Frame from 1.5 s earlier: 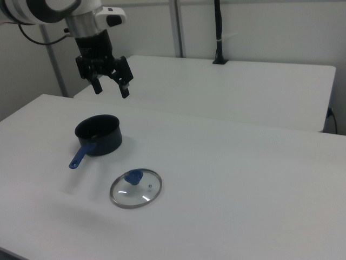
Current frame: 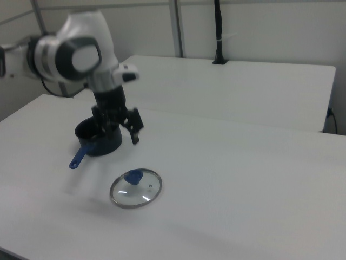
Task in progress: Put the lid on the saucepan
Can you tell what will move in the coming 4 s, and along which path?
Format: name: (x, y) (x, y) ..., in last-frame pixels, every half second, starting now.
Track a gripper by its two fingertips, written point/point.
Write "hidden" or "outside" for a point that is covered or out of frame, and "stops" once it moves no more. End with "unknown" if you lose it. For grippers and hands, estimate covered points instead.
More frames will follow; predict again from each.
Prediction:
glass lid with blue knob: (136, 188) (136, 188) (135, 183) (131, 149) (120, 124) (97, 121) (95, 124) stops
gripper: (136, 143)/(113, 139) (144, 174)/(126, 167) (140, 182)/(126, 177) (142, 171)/(130, 167) (122, 111)/(113, 105) (98, 120)/(91, 114) (97, 122)/(90, 115) (104, 113)/(94, 103) (109, 91)/(97, 83)

